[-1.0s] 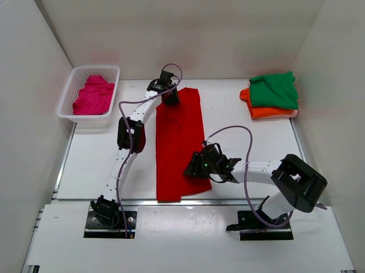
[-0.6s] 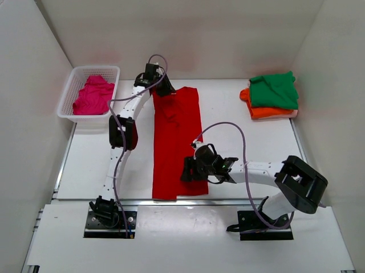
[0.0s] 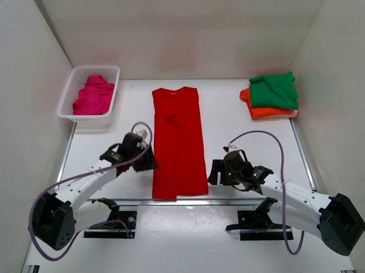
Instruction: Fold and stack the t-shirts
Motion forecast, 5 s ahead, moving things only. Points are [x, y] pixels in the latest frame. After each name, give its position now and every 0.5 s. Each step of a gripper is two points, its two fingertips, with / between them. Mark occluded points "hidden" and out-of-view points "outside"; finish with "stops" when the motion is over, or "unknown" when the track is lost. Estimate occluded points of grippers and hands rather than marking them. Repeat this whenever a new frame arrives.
red t-shirt: [179, 145] [179, 145] [179, 143] [179, 129] [179, 123] [179, 122] [179, 122] [179, 123] [181, 141] [180, 150] [179, 140]
robot's left gripper: [152, 168]/[158, 167] [149, 190]/[156, 189] [156, 191]/[156, 191] [157, 151]/[157, 151] [157, 130]/[157, 130] [148, 117]/[150, 114] [154, 155]/[159, 150] [158, 153]/[163, 149] [158, 164]/[158, 164] [155, 187]/[155, 187] [153, 137]/[153, 137]
robot's right gripper: [208, 180]/[222, 180] [197, 187]/[210, 187] [201, 191]/[202, 191] [201, 151]/[203, 152] [198, 124]/[200, 124] [205, 115]/[217, 118] [202, 150]/[214, 153] [199, 144]/[208, 147] [202, 165]/[204, 166] [206, 183]/[207, 183] [205, 134]/[206, 134]

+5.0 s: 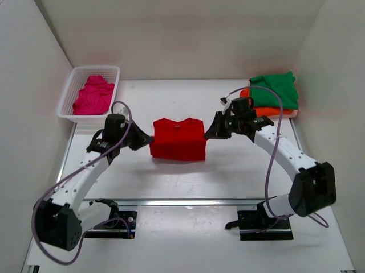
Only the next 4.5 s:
red t-shirt: [179, 140] [180, 133] [181, 130] [182, 128] [184, 127] [240, 99] [260, 90] [269, 88] stops
robot's left gripper: [153, 139]/[153, 139] [157, 121]/[157, 121] [147, 102]/[149, 99] [161, 126]/[164, 123] [159, 128]/[162, 124] [152, 123]/[155, 119] [153, 127]/[156, 123] [150, 133]/[158, 123] [147, 140]/[157, 131] [128, 134]/[144, 131]
robot's right gripper: [205, 136]/[206, 137] [203, 116]/[204, 116] [208, 104]/[222, 107] [187, 120]/[203, 121] [191, 123]/[193, 123] [243, 90]/[245, 90] [273, 81]/[276, 80] [291, 79]/[294, 79] [281, 78]/[303, 77] [237, 93]/[261, 91]

